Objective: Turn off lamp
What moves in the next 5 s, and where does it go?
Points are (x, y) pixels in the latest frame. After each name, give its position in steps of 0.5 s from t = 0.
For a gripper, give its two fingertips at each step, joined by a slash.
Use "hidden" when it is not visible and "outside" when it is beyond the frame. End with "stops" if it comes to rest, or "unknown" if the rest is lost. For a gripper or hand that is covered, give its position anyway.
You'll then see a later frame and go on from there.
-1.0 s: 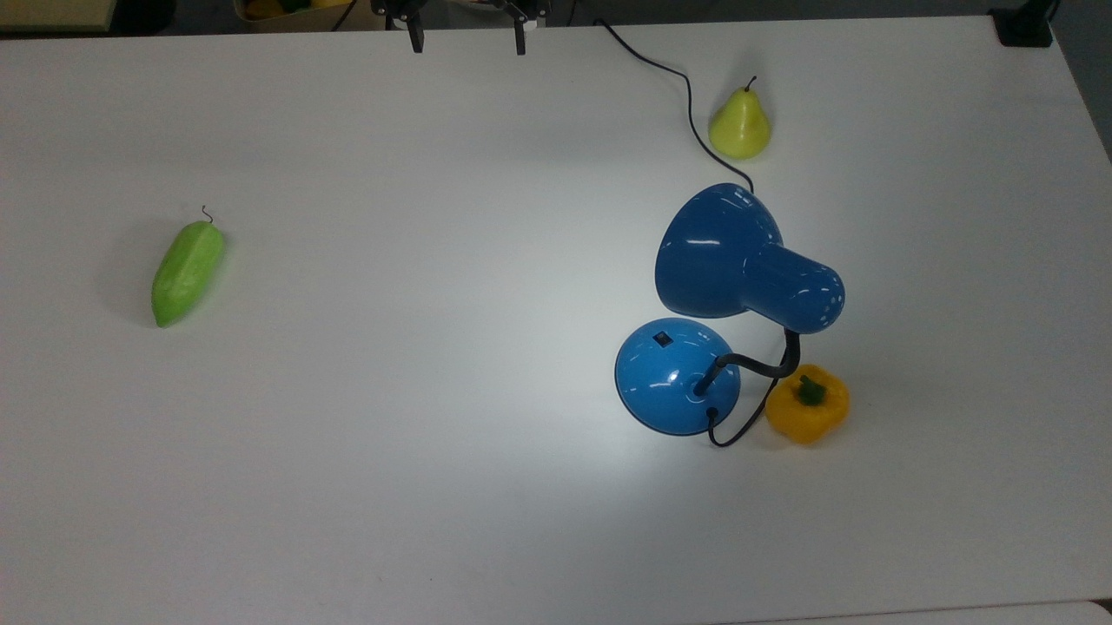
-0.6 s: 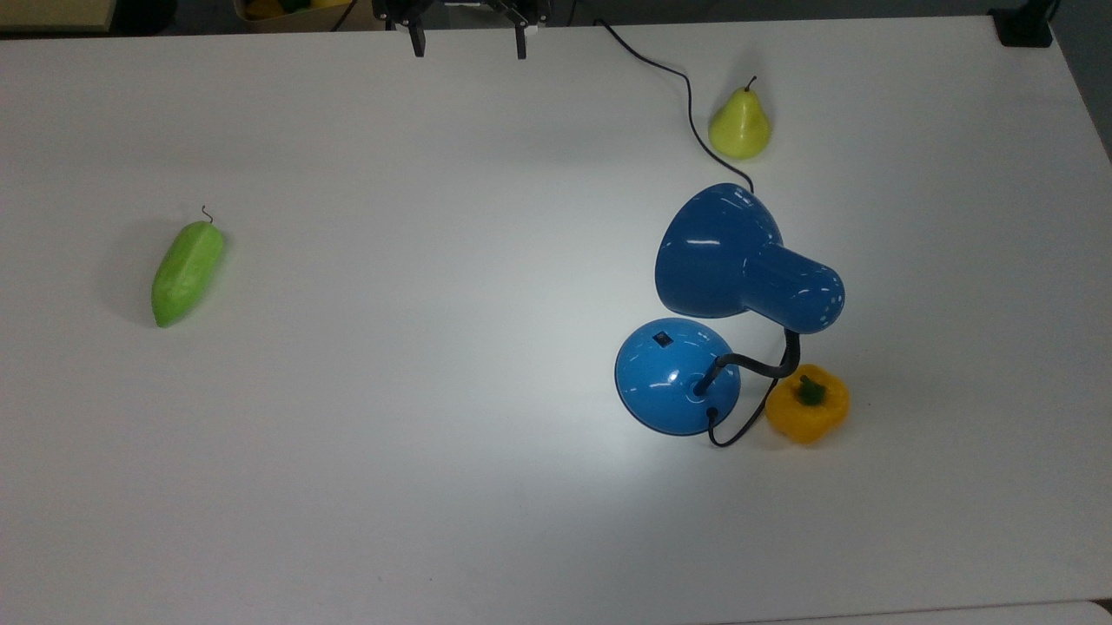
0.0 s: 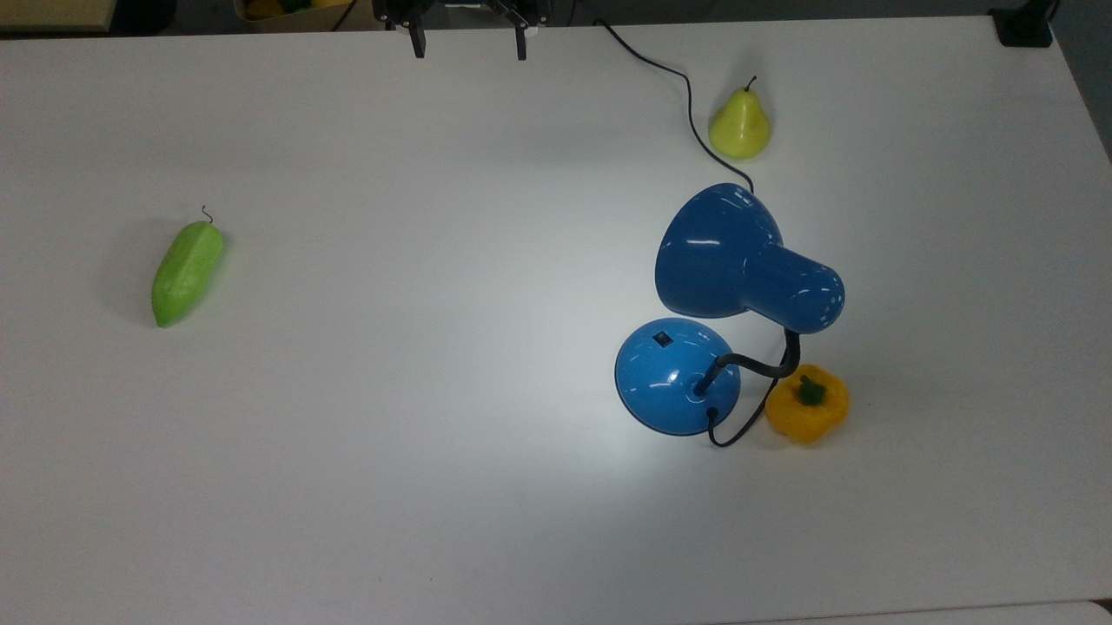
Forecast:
black robot gripper: (420, 56)/(521, 57) (422, 59)/(521, 58) (432, 72)/(518, 63) (468, 80)/(487, 78) (491, 103)/(499, 102) (521, 156)/(530, 156) (555, 220)/(564, 220) (599, 263)/(606, 262) (619, 295)/(626, 294) (637, 321)/(643, 320) (645, 335)/(652, 335)

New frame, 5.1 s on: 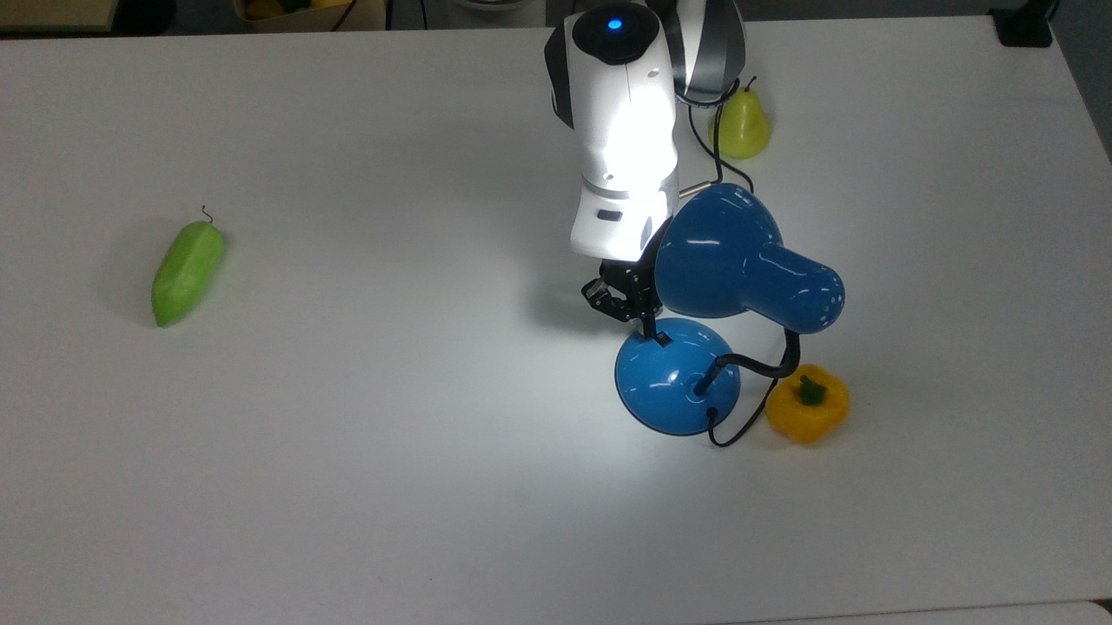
black robot gripper: (646, 337)/(653, 337) (655, 345)/(662, 344) (669, 343)/(676, 342) (667, 345)/(673, 344) (662, 344)/(669, 344) (660, 344)/(667, 342) (653, 333)/(660, 331) (638, 311)/(646, 309) (600, 200)/(643, 190) (510, 65)/(606, 57) (420, 31)/(520, 38)

